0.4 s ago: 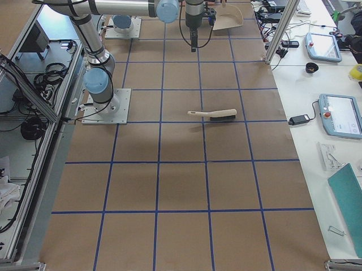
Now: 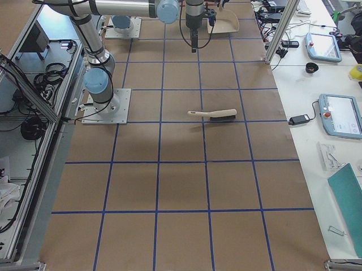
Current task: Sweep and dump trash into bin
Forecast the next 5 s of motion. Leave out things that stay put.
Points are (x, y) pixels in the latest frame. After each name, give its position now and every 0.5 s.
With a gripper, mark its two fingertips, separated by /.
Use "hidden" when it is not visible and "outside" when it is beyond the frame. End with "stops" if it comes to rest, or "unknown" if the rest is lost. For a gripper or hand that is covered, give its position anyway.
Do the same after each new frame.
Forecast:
beige dustpan: (223, 20) (219, 23) (216, 27) stops
robot's left gripper: (218, 8)/(222, 8) (216, 12)/(220, 12) (214, 15)/(217, 15) (212, 14)/(216, 15) (210, 12)/(220, 14) (212, 5)/(224, 6) outside outside outside outside outside

